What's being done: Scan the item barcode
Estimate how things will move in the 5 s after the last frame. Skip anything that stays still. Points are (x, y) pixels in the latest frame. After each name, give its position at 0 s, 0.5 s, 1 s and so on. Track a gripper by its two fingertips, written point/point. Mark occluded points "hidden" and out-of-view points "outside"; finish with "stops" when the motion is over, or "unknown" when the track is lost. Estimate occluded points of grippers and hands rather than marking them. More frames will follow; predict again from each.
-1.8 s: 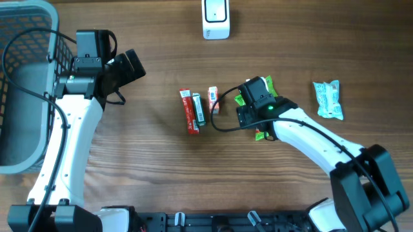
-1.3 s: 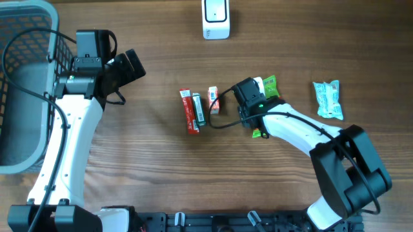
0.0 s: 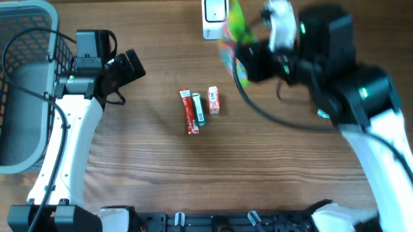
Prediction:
green snack bag: (235, 44) (223, 21) (213, 4) (213, 7) (217, 5) (226, 7) (233, 11) (261, 48) (295, 93) (303, 101) (301, 101)
robot's right gripper: (236, 51)/(237, 51) outside outside outside outside (233, 4)/(233, 4) (233, 6)/(233, 6) (270, 27)/(271, 27) (294, 97)/(295, 97) (301, 99)/(328, 95) (232, 87)/(249, 84)

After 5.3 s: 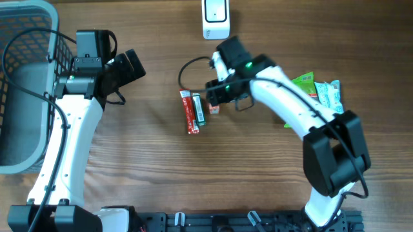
small red and white pack: (214, 100) (215, 100) (217, 101) (229, 102) hidden hidden hidden (231, 101) stops
robot's right gripper: (207, 99)/(224, 94) (212, 97)/(223, 95) (216, 99)/(224, 98) (231, 93)/(248, 90) (212, 104)/(228, 99) (220, 101)/(230, 98) (223, 104)/(231, 100) (223, 102)/(233, 97) (220, 99)/(230, 94) (224, 100)/(232, 96) (230, 98)/(231, 97)

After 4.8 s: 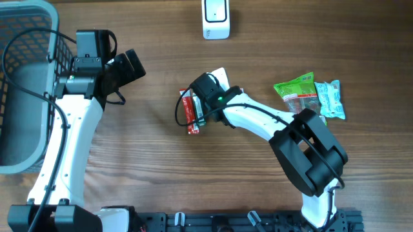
small red and white pack: (234, 101) hidden hidden hidden (210, 8) (211, 9) (214, 9) (223, 13) (263, 54) (310, 103) (310, 103)
robot's right gripper: (231, 97)/(232, 97) (222, 79)/(223, 78) (225, 30)/(226, 30) outside outside (213, 4)/(213, 4) (216, 3)/(217, 3) (223, 8)/(223, 8) (281, 53)/(282, 53) (302, 92)/(319, 91) (256, 78)/(279, 78)

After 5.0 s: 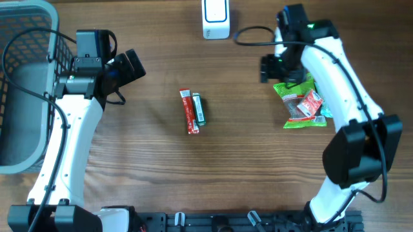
slim green box with white label: (199, 110) (199, 110) (199, 110) (209, 110) (223, 111) (235, 111) (234, 111) hidden hidden hidden (231, 110)
robot's right gripper: (256, 78)/(279, 78) (190, 93)/(212, 86) (192, 98)/(212, 95) (209, 101)/(217, 100) (228, 99)/(249, 107) (244, 100)/(253, 102) (241, 129)/(242, 129) (212, 108)/(215, 108) (227, 102)/(238, 98) (242, 113)/(253, 104) (237, 118)/(246, 110)

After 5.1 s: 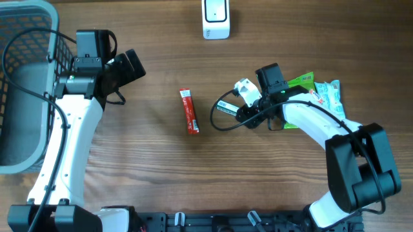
slim green box with white label: (231, 110) (231, 110) (231, 110) (230, 110) (228, 113) (225, 116) (225, 117) hidden (228, 113) (239, 109) (245, 106)
robot's right gripper: (238, 118)/(246, 111) (236, 115)/(245, 107) (236, 116)/(244, 110) (233, 108)/(241, 101) (233, 107)/(237, 104) (225, 124)/(228, 121) (220, 114)/(235, 106) (219, 118)/(235, 106) (226, 113)/(233, 109) (237, 105)/(250, 99) (243, 101)/(257, 95)

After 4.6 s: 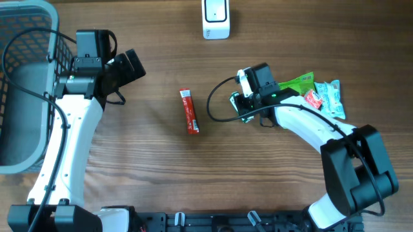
slim green box with white label: (241, 108) (246, 106) (249, 105) (249, 105) (249, 105) (249, 105) (248, 102) (245, 87) (243, 67) (206, 23) (213, 0)
robot's right gripper: (238, 104)/(251, 98) (246, 100)/(261, 94) (243, 103)/(258, 97) (246, 112)/(262, 106) (245, 113)/(260, 107) (247, 109)/(256, 105) (246, 111)/(257, 106) (244, 107)/(251, 104) (240, 74)/(248, 71) (201, 30)/(207, 29) outside

